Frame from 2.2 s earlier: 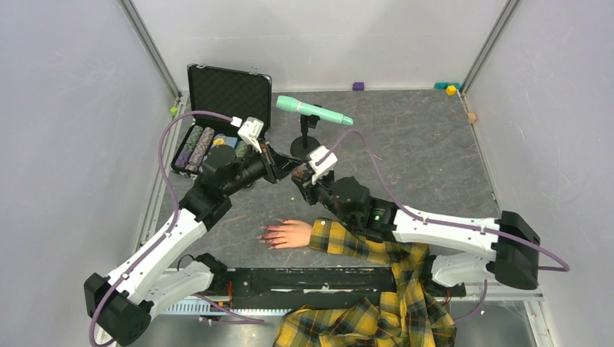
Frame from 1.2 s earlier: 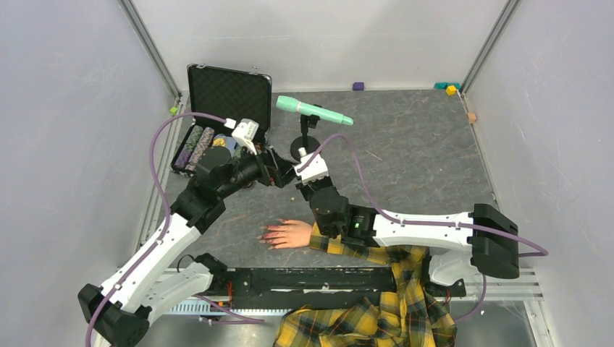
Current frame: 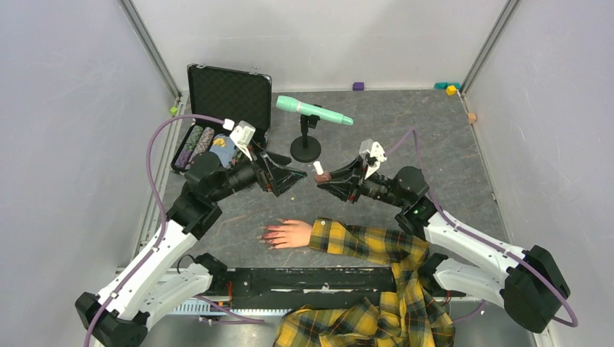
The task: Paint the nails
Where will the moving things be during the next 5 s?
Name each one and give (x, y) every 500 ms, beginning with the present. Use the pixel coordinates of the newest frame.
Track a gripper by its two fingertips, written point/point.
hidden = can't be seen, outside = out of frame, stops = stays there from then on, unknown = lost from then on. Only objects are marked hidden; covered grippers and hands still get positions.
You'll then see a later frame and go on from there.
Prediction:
nail polish bottle: (322, 177) (317, 186) (315, 186) (314, 186) (314, 187) (312, 182) (309, 176) hidden (315, 168) (325, 162) (319, 171)
white brush cap: (319, 168) (312, 175) (310, 175) (310, 175) (310, 174) (309, 172) (305, 167) hidden (311, 157) (321, 150) (315, 160)
robot's left gripper: (292, 159)/(306, 172) (306, 167)/(314, 180) (309, 171)/(314, 181) (314, 176)/(317, 181) (315, 177)/(316, 178) (313, 171)/(314, 172) (310, 167)/(311, 167) (307, 163)/(308, 164) (304, 165)/(320, 171) (299, 166)/(314, 175) (300, 165)/(311, 180)
robot's right gripper: (319, 182)/(321, 177) (313, 191)/(313, 186) (311, 192)/(312, 187) (311, 192)/(311, 187) (311, 193)/(311, 188) (310, 186)/(312, 182) (307, 180)/(312, 176) (306, 174)/(312, 171) (312, 171)/(318, 168) (323, 163)/(329, 161) (316, 171)/(319, 167)

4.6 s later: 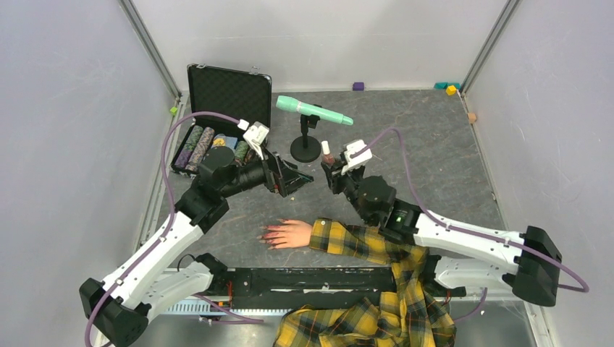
nail polish bottle: (329, 159) (315, 175) (308, 188) (307, 189) (306, 188) (305, 188) (305, 186) (305, 185) (306, 184) stops
white brush cap: (325, 148) (310, 165) (302, 177) (299, 179) (299, 177) (298, 176) (299, 174) (300, 173) (302, 173) stops
robot's right gripper: (324, 161)/(330, 158) (310, 180)/(313, 175) (303, 196)/(304, 191) (302, 195)/(303, 189) (300, 193)/(301, 188) (301, 192)/(302, 187) (302, 190)/(303, 185) (303, 189)/(304, 184) (305, 189)/(306, 184) (304, 184)/(307, 180) (306, 180)/(311, 176)

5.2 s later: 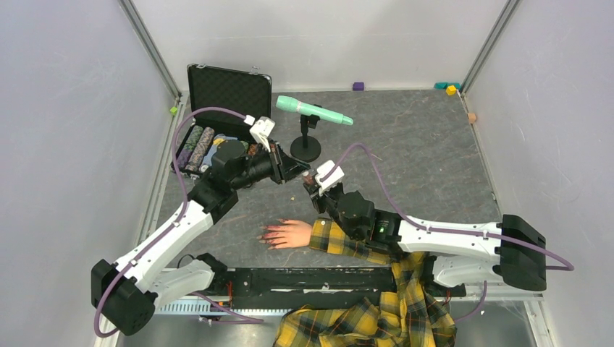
nail polish bottle: (309, 179) (315, 172) (314, 176) (310, 184) (305, 190) (303, 191) (303, 188) (302, 182) (302, 180) (306, 176) (309, 172)
white brush cap: (305, 170) (310, 160) (309, 166) (305, 174) (300, 179) (299, 178) (299, 176) (299, 173) (296, 172) (292, 170) (288, 169)
robot's left gripper: (308, 165)/(310, 166) (299, 166)/(313, 175) (293, 162)/(305, 176) (300, 165)/(307, 184) (304, 170)/(307, 184) (305, 175)/(306, 179) (305, 172)/(306, 174) (303, 166)/(304, 167) (297, 164)/(299, 165) (293, 159)/(294, 160) (289, 160)/(291, 161)
robot's right gripper: (307, 180)/(312, 176) (311, 172)/(317, 169) (317, 167)/(321, 163) (304, 192)/(305, 186) (301, 197)/(301, 191) (299, 197)/(300, 191) (299, 192)/(300, 187) (299, 185)/(303, 180) (299, 185)/(304, 180) (302, 183)/(306, 178) (306, 175)/(311, 171)

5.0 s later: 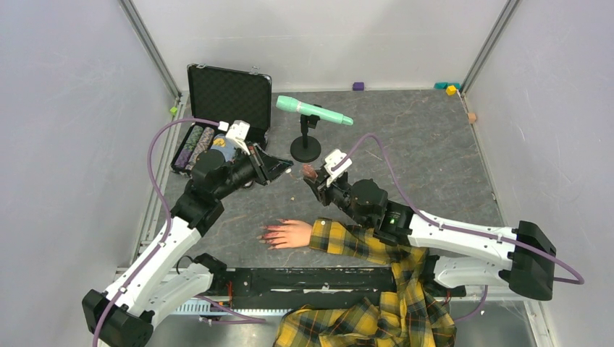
nail polish bottle: (309, 172) (303, 185) (300, 186) (299, 184) (299, 182) (299, 181) (298, 180) (299, 177) (304, 173) (311, 173) (304, 187)
robot's right gripper: (306, 175)/(311, 171) (302, 189)/(305, 183) (298, 191)/(301, 185) (297, 188)/(301, 183) (297, 187)/(301, 182) (297, 186)/(301, 181) (296, 185)/(300, 180) (298, 181)/(302, 176) (301, 178)/(305, 173) (308, 180)/(312, 175) (302, 192)/(305, 186)

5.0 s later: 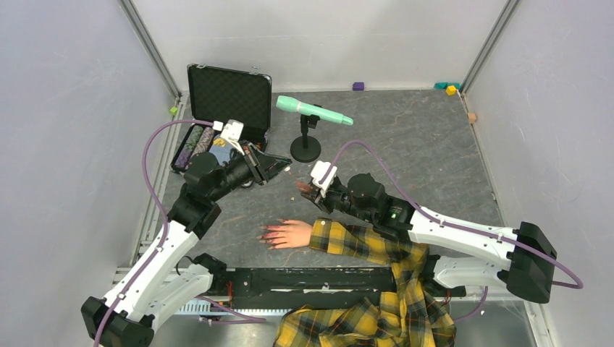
robot's right gripper: (302, 192)/(305, 186) (300, 190)/(303, 184) (299, 187)/(303, 181) (298, 187)/(302, 181) (297, 185)/(301, 180) (299, 183)/(302, 178) (314, 176)/(319, 171) (306, 189)/(309, 183) (301, 190)/(305, 184) stops

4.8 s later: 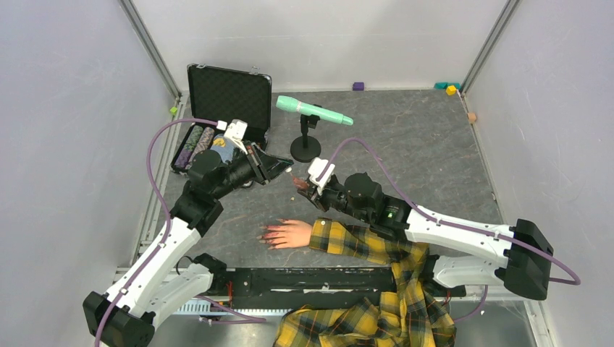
nail polish bottle: (299, 183) (299, 182) (297, 181) (298, 181) (298, 181) (295, 182) (306, 185) (329, 189) (344, 193) stops
white brush cap: (288, 168) (288, 168) (289, 169) (289, 169) (289, 169) (289, 169) (282, 176) (269, 191) (261, 204) (258, 214) (258, 220)
robot's left gripper: (290, 159)/(291, 160) (290, 159)/(291, 160) (291, 160)/(292, 161) (291, 160)/(292, 161) (291, 160)/(292, 161) (291, 160)/(292, 161) (287, 158)/(289, 158) (266, 177)/(268, 177) (259, 196)/(261, 195) (254, 207)/(256, 206) (256, 210)/(258, 209)
robot's right gripper: (299, 189)/(302, 183) (298, 187)/(302, 182) (296, 187)/(300, 182) (297, 186)/(301, 180) (296, 186)/(300, 181) (293, 188)/(296, 182) (293, 190)/(296, 185) (332, 189)/(336, 185) (342, 198)/(346, 194) stops

